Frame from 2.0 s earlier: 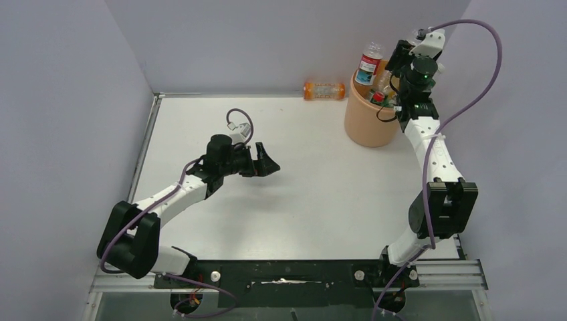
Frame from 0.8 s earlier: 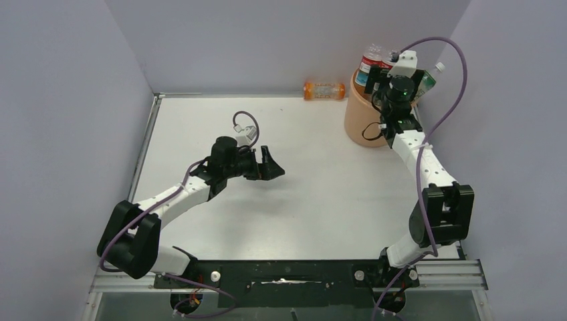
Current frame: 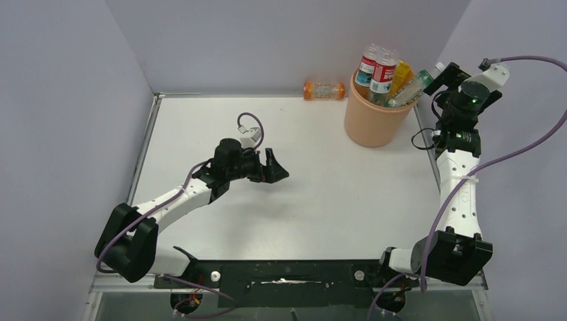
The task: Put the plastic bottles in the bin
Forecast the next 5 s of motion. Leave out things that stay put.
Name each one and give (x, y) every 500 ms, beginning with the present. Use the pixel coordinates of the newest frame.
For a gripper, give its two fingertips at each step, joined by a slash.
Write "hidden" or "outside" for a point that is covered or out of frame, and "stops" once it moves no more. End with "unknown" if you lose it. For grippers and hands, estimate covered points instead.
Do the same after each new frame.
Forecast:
orange bin: (377, 111) (377, 111) (377, 111) (377, 111) (377, 111) (377, 111) (377, 111) (377, 110) (371, 108) (359, 106) (338, 108)
red-label water bottle: (383, 77) (383, 77) (383, 77) (383, 77) (382, 77) (378, 77) (376, 76) (375, 76) (366, 74) (349, 74) (325, 78)
green tea bottle: (415, 87) (415, 87) (415, 87) (415, 87) (415, 87) (412, 85) (411, 84) (407, 82) (396, 80) (380, 81) (357, 84)
red-and-blue-label bottle: (368, 68) (368, 68) (368, 68) (368, 68) (368, 68) (366, 68) (365, 68) (364, 68) (357, 68) (343, 69) (319, 74)
yellow drink bottle: (400, 80) (400, 80) (400, 80) (400, 80) (400, 80) (397, 79) (396, 79) (393, 78) (383, 77) (367, 78) (343, 81)
robot's left gripper: (271, 171)/(288, 173) (271, 171)/(288, 173) (273, 172)/(290, 174) (279, 166)/(296, 168) (280, 168)/(296, 170) (280, 168)/(297, 170) (280, 169)/(297, 171) (280, 170)/(297, 172) stops
robot's right gripper: (438, 79)/(466, 96) (433, 99)/(457, 117) (436, 109)/(457, 128) (429, 101)/(448, 120) (421, 99)/(439, 117) (420, 93)/(439, 110) (415, 94)/(432, 109) (413, 94)/(424, 103) (401, 93)/(411, 100) (386, 96)/(396, 101) (364, 97)/(374, 101)

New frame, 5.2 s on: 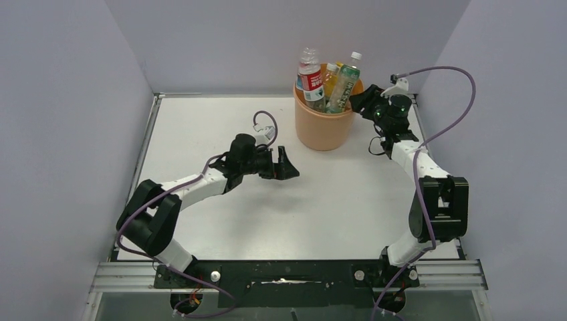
orange bin: (325, 109) (296, 114) (260, 115) (236, 117) (226, 119) (216, 120) stops
red-label water bottle: (312, 81) (278, 87) (241, 89) (213, 93) (201, 97) (189, 101) (184, 103) stops
green tea bottle: (344, 85) (312, 87) (274, 86) (248, 88) (237, 93) (225, 97) stops
red-and-blue-label bottle: (305, 76) (271, 82) (234, 85) (208, 88) (197, 92) (186, 95) stops
yellow drink bottle: (330, 82) (297, 87) (258, 88) (231, 90) (220, 94) (209, 98) stops
robot's left gripper: (282, 171)/(299, 173) (264, 168)/(283, 171) (250, 174)/(270, 176) (245, 173)/(265, 175) (243, 172)/(263, 174) (243, 171)/(263, 172) (245, 167)/(266, 168) (257, 168)/(278, 170) (290, 165)/(311, 168) (303, 165)/(324, 168) (309, 167)/(330, 171)
robot's right gripper: (351, 98)/(361, 101) (320, 100)/(331, 102) (280, 98)/(291, 100) (256, 97)/(267, 99) (234, 102)/(245, 103) (227, 108)/(245, 109) (244, 112)/(265, 111) (273, 113)/(294, 114) (314, 122)/(336, 126) (330, 152)/(353, 157) (340, 161)/(363, 169)

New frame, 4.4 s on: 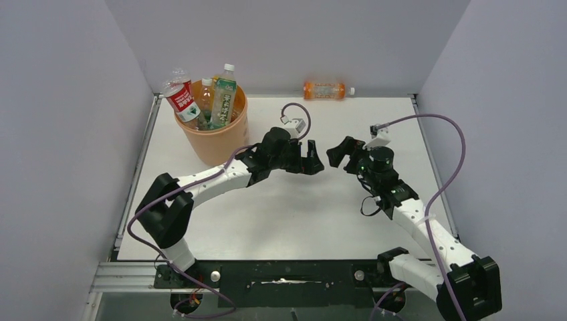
orange bin: (214, 122) (214, 122) (214, 122) (213, 122) (208, 122) (204, 121) (203, 121) (202, 122) (199, 122) (195, 123) (191, 123)
orange drink bottle: (328, 90) (328, 90) (328, 90) (328, 90) (328, 90) (328, 90) (326, 91) (319, 91) (316, 91) (314, 91) (307, 93)
red-label water bottle: (183, 103) (183, 103) (183, 103) (182, 103) (178, 103) (174, 103) (172, 103) (170, 103) (166, 103) (161, 104) (158, 104)
green tea bottle: (224, 98) (224, 98) (224, 98) (223, 98) (217, 96) (212, 95) (211, 95) (209, 95) (205, 96) (201, 96) (198, 97)
red-and-blue-label bottle: (185, 94) (185, 94) (185, 94) (184, 94) (177, 95) (172, 95) (171, 95) (169, 95) (164, 95) (160, 96) (157, 96)
yellow drink bottle: (207, 98) (207, 98) (207, 98) (206, 98) (200, 98) (195, 98) (194, 98) (193, 98) (189, 98) (185, 99) (181, 99)
robot's left gripper: (302, 164)/(323, 167) (308, 166)/(329, 170) (306, 151)/(326, 153) (298, 120)/(316, 119) (293, 103)/(308, 103) (283, 99)/(297, 99) (283, 100)/(297, 101) (283, 101)/(296, 102) (281, 101)/(294, 101) (278, 101)/(292, 101) (272, 103)/(284, 103)
robot's right gripper: (328, 151)/(351, 156) (340, 161)/(362, 167) (344, 161)/(367, 170) (362, 121)/(382, 132) (363, 96)/(379, 104) (357, 91)/(371, 96) (349, 87)/(361, 92) (330, 97)/(342, 99) (332, 107)/(344, 108) (342, 92)/(355, 94) (319, 101)/(328, 100)

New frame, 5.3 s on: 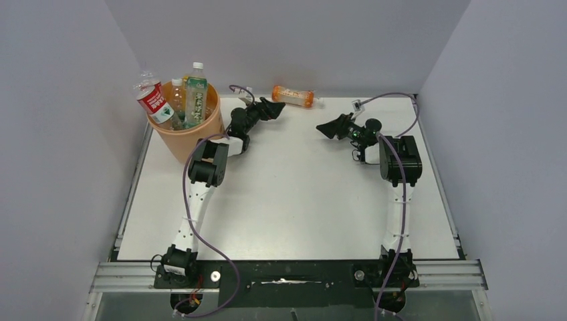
orange drink bottle: (296, 97) (296, 96) (290, 100) (283, 105) (280, 106) (281, 108) (287, 120) (286, 133) (283, 145) (280, 155) (279, 154)
robot's left gripper: (271, 103)/(284, 103) (270, 102)/(283, 102) (269, 103)/(281, 103) (268, 105)/(279, 104) (267, 107)/(279, 106) (267, 113)/(278, 112) (273, 128)/(285, 126) (277, 152)/(291, 147) (269, 172)/(284, 163) (270, 166)/(282, 153) (268, 161)/(279, 147)
robot's right gripper: (318, 126)/(326, 124) (325, 97)/(335, 96) (302, 105)/(310, 102) (303, 119)/(308, 117) (292, 124)/(297, 120) (293, 125)/(296, 123) (300, 138)/(303, 137) (301, 160)/(306, 159) (295, 173)/(301, 172) (293, 176)/(298, 174) (292, 177)/(298, 174)

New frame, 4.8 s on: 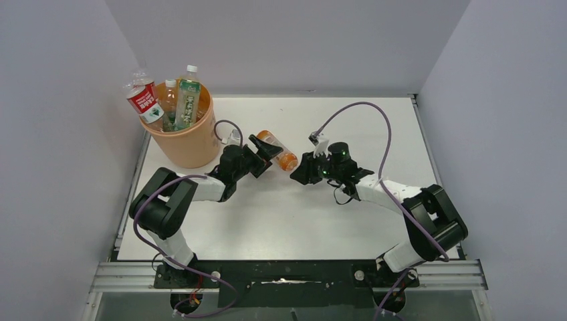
orange drink bottle: (278, 153) (280, 155) (279, 157) (282, 155) (283, 145) (275, 135) (254, 121) (220, 107) (190, 101) (175, 98) (175, 97)
robot's left gripper: (271, 162)/(281, 148) (267, 153)/(278, 139) (269, 147)/(277, 138) (273, 142)/(281, 135) (276, 127)/(287, 121) (268, 114)/(281, 110) (244, 96)/(259, 93) (192, 69)/(212, 66) (146, 64)/(168, 59) (129, 68)/(149, 61) (135, 76)/(154, 70)
robot's right gripper: (292, 175)/(297, 173) (294, 178)/(299, 175) (293, 182)/(298, 178) (292, 184)/(301, 178) (289, 184)/(305, 173) (290, 175)/(309, 163) (293, 182)/(312, 171) (294, 185)/(313, 175) (294, 187)/(312, 177) (293, 189)/(311, 179) (293, 191)/(311, 182)

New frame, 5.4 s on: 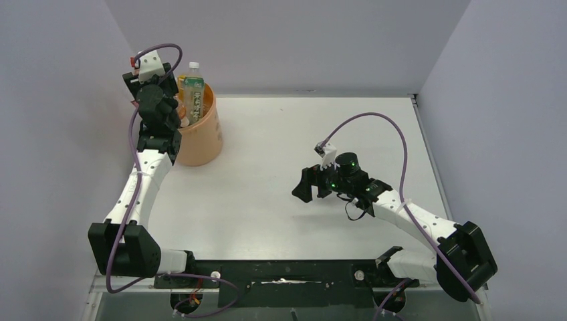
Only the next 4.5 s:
orange drink bottle: (177, 99) (183, 97) (189, 95) (194, 94) (196, 94) (196, 94) (195, 93) (192, 94) (194, 93) (196, 90)
green tea bottle: (193, 96) (197, 94) (201, 92) (205, 92) (208, 92) stops
robot's left gripper: (139, 76)/(159, 71) (151, 71)/(170, 68) (163, 67)/(182, 67) (170, 67)/(189, 68) (177, 75)/(199, 75) (177, 86)/(200, 86) (174, 85)/(201, 85) (164, 79)/(193, 76) (170, 77)/(199, 74) (169, 66)/(199, 63)

